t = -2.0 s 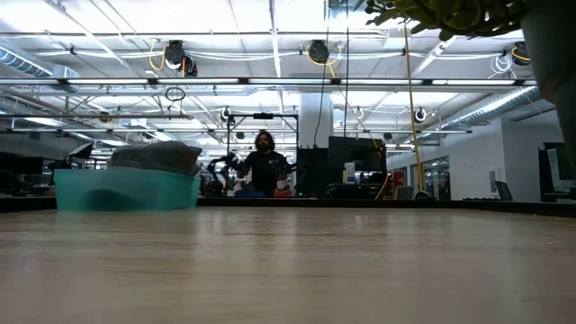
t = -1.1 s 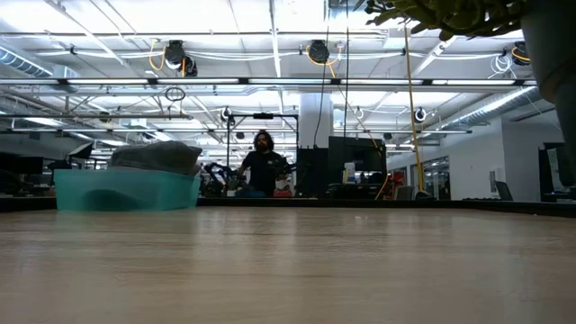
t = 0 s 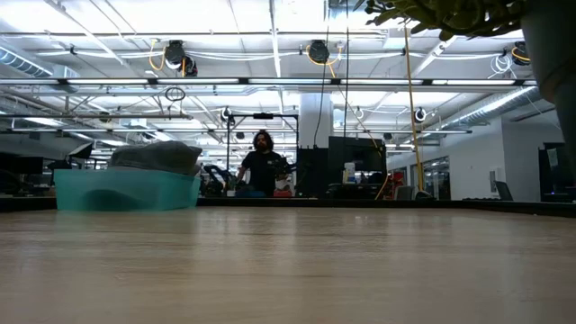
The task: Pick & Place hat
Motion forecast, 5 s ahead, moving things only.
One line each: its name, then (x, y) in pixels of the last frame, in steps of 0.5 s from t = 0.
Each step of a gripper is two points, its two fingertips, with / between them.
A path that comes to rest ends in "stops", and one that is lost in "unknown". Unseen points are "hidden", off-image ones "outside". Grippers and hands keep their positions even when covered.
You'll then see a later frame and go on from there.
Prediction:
robot's right gripper: outside outside outside outside outside outside outside outside outside outside (391, 10)/(391, 10)

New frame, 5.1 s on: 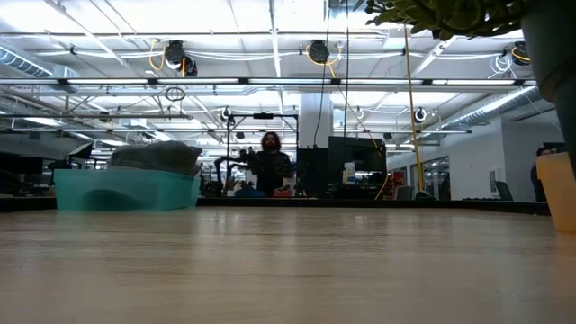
dark blue baseball cap: hidden hidden hidden hidden hidden hidden hidden hidden hidden (11, 199) (105, 120)
robot's left gripper: outside outside outside outside (25, 58)/outside outside outside outside outside outside (55, 77)/(55, 77)
robot's right gripper: (386, 24)/(386, 24) (378, 41)/(378, 41) (378, 34)/(378, 34) (378, 42)/(378, 42) (379, 45)/(379, 45) (379, 48)/(379, 48) (380, 52)/(380, 52) stops

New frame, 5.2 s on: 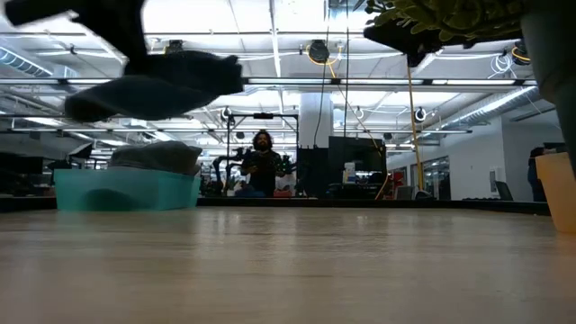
dark blue baseball cap: (157, 86) (217, 51) (236, 39) (245, 32) (248, 32) (248, 33) (248, 33) (248, 33) (248, 33) (248, 34) (250, 39)
robot's left gripper: (136, 68)/(136, 68) (205, 33)/(205, 33) (226, 5)/(226, 5) (232, 3)/(232, 3) (233, 7)/(233, 7) (234, 11)/(234, 11) (234, 11)/(234, 11) (234, 11)/(234, 11) (234, 11)/(234, 11) (234, 11)/(234, 11) (235, 18)/(235, 19)
robot's right gripper: (367, 44)/(367, 44) (316, 53)/(316, 54) (295, 7)/(292, 34) outside/(283, 27) outside/(280, 9) outside/(281, 10) outside/(281, 11) outside/(281, 12) outside/(281, 12) outside/(281, 15) outside/(282, 21)

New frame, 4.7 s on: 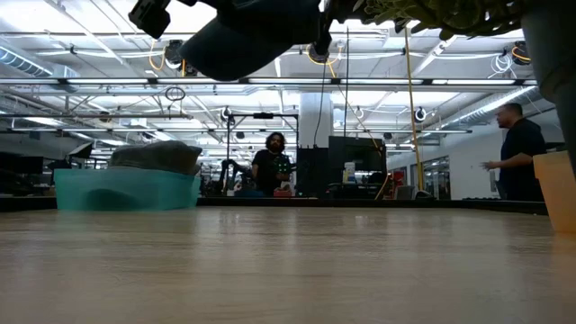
dark blue baseball cap: (248, 36) (251, 40) (253, 42) (302, 65) (291, 65) (347, 57) (419, 54) hidden hidden hidden hidden
robot's left gripper: (234, 13)/(234, 14) (236, 19)/(235, 20) (236, 23)/(236, 23) (238, 20)/(234, 28) (233, 56)/(230, 61) (206, 72)/(205, 72) (189, 36)/(187, 33) (172, 50)/(170, 47) (150, 64)/(147, 58) (128, 64)/(122, 58) (141, 90)/(138, 86)
robot's right gripper: outside/(282, 20) outside/(283, 20) (286, 14)/(286, 15) (288, 21)/(288, 21) (291, 15)/(291, 15) outside outside outside outside outside outside

